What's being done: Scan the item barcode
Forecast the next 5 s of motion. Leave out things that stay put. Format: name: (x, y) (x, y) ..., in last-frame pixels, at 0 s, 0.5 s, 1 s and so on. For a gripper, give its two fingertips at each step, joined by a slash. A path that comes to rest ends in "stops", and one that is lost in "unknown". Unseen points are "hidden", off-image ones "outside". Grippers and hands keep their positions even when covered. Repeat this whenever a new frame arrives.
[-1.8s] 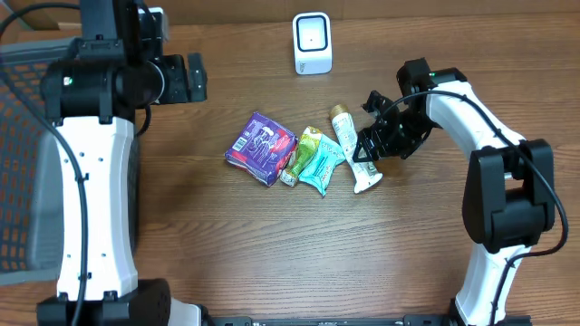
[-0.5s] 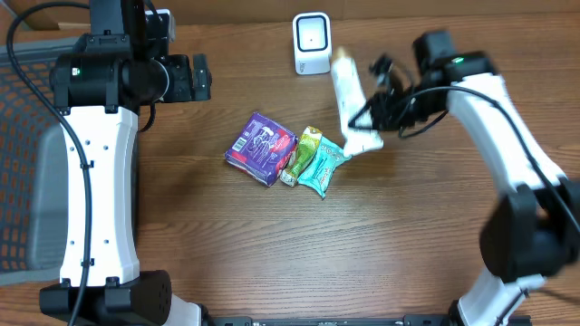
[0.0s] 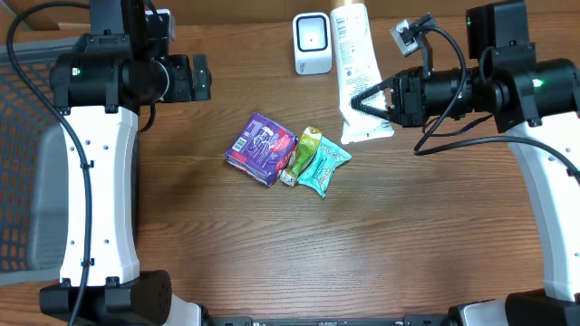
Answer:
white tube with gold cap: (359, 72) (353, 54) (324, 14) (309, 35) (330, 35) (326, 36) (360, 62) (415, 97) (459, 129) (456, 150) (459, 161)
robot's right gripper: (355, 104)/(355, 103) (350, 85)/(352, 84) (342, 53)/(343, 52) (332, 48)/(333, 47) (350, 46)/(351, 45) (347, 46)/(347, 45) (329, 68)/(330, 67) (416, 96)/(417, 96) (446, 143)/(447, 144) (424, 142)/(447, 164) (333, 151)/(365, 162)

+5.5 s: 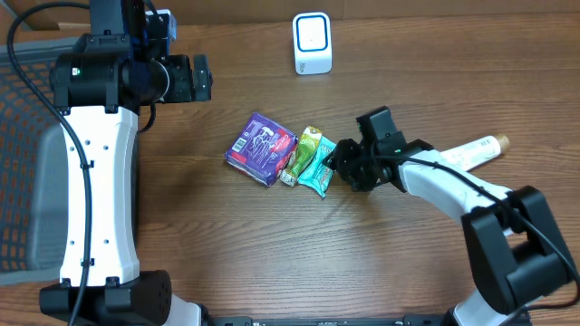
teal packet: (322, 166) (315, 166) (368, 181) (382, 185) (356, 177) (345, 171) (343, 170) (340, 172) (319, 153) (332, 164) (339, 170)
robot's right gripper: (324, 164)/(341, 176) (324, 173)/(324, 173) (375, 174)/(375, 174) (397, 183)/(397, 183) (357, 170)/(370, 167) (312, 187)/(340, 172) (331, 185)/(349, 175) (344, 180)/(345, 180) (316, 141)/(316, 141) (350, 170)/(350, 170) (356, 166)/(374, 174)

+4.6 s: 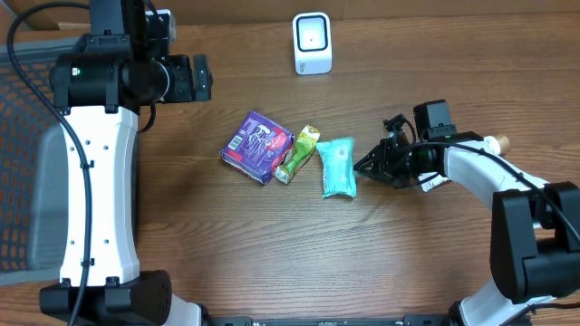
teal packet: (337, 168) (340, 170) (340, 169) (342, 166) (345, 161) (349, 155) (353, 148) (352, 146) (349, 142) (347, 146) (360, 150)
robot's right gripper: (355, 169)/(359, 172) (347, 167)/(365, 172) (314, 191)/(330, 187) (347, 186)/(365, 183) (361, 157)/(386, 164) (350, 169)/(371, 182) (367, 152)/(386, 156) (361, 146)/(386, 153) (364, 147)/(375, 153) (368, 151)/(368, 151) (387, 148)/(387, 148)

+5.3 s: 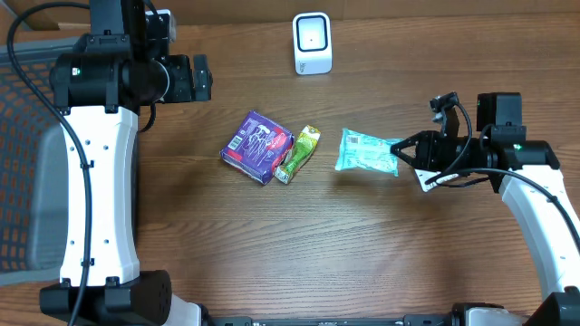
teal packet: (368, 152) (353, 180) (353, 183) (351, 180) (348, 178) (354, 158) (363, 92) (372, 26) (355, 11) (337, 10) (329, 12)
robot's right gripper: (392, 150)/(392, 150) (370, 172)/(370, 172) (372, 178)/(396, 179) (360, 183)/(383, 187) (364, 180)/(365, 180) (370, 162)/(371, 163) (387, 130)/(388, 130) (408, 36)/(409, 36) outside (329, 7)/(329, 7) (321, 13)/(321, 13)

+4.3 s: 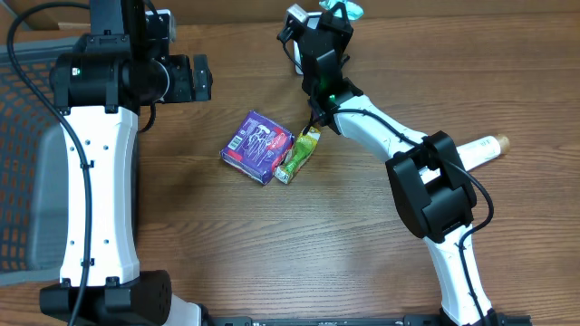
teal packet: (341, 9) (333, 11) (324, 13) (297, 51) (356, 91) (428, 118) (445, 125) (447, 121) stops
green and yellow pouch: (297, 155) (297, 155) (297, 155) (297, 155) (297, 155) (297, 155) (297, 155) (297, 155) (298, 157) (309, 164) (316, 168)
robot's right gripper: (342, 7)/(342, 7) (321, 13)/(321, 13) (322, 12)/(322, 12) (317, 38)/(317, 38) (388, 90)/(388, 90) (463, 118)/(463, 118) (443, 122)/(472, 142) (331, 126)/(354, 130) (290, 154)/(290, 154) (333, 174)/(333, 174) (306, 159)/(306, 159)

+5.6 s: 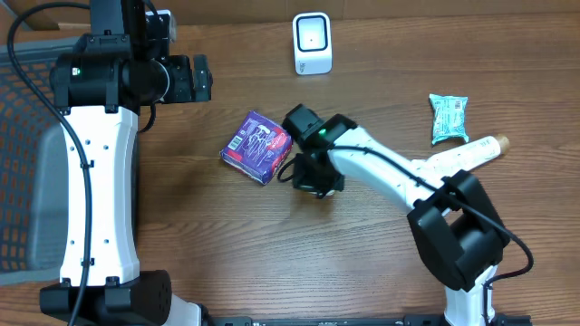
green and yellow pouch: (319, 170) (337, 155) (337, 155) hidden (337, 145) (338, 144) (337, 148) (334, 147) stops
robot's right gripper: (312, 189)/(312, 189) (329, 164)/(356, 164) (333, 165)/(348, 161) (313, 189)/(317, 187) (367, 160)/(370, 159) (363, 128)/(375, 133) (306, 130)/(313, 133) (324, 150)/(334, 152) (356, 132)/(380, 137) (345, 156)/(365, 163) (334, 152)/(347, 160)

